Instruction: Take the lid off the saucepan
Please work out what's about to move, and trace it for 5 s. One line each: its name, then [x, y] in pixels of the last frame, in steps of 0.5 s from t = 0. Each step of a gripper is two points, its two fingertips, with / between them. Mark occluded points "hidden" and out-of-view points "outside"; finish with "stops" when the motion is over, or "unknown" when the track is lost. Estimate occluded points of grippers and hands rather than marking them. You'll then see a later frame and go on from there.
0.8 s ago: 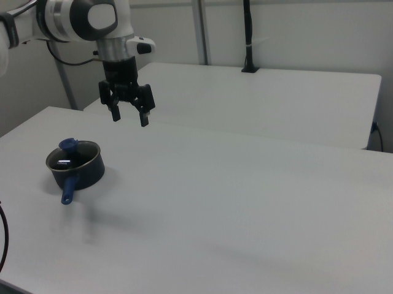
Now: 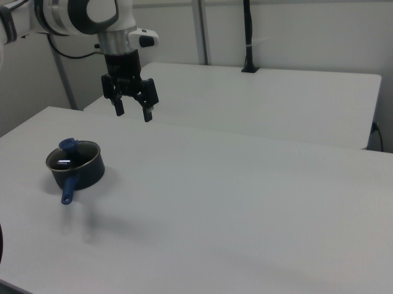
black two-finger gripper: [121, 115]/[148, 121] [121, 115]/[149, 121] [114, 112]/[142, 119] [104, 110]/[134, 117] [87, 117]/[115, 123] [69, 125]/[96, 129] [51, 132]/[76, 135] [52, 139]/[77, 141] [57, 145]/[77, 146] [60, 146]/[76, 148] [60, 144]/[75, 145]

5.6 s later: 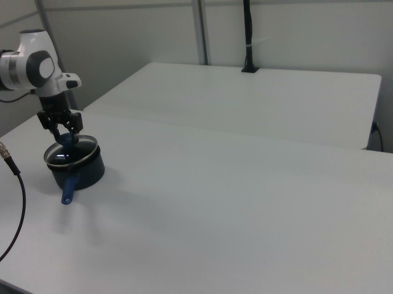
glass lid with blue knob: [71, 150] [104, 149] [138, 147] [164, 162] [184, 184] [184, 189] [184, 193] stops
black two-finger gripper: [58, 140]/[74, 143] [92, 138]/[108, 141] [126, 136]/[143, 139] [152, 151]/[170, 155] [171, 173]/[190, 178] [172, 178]/[191, 182] [172, 182]/[191, 186] [171, 185]/[192, 190] [169, 188]/[194, 193] [168, 181]/[195, 187] [158, 162]/[187, 168]

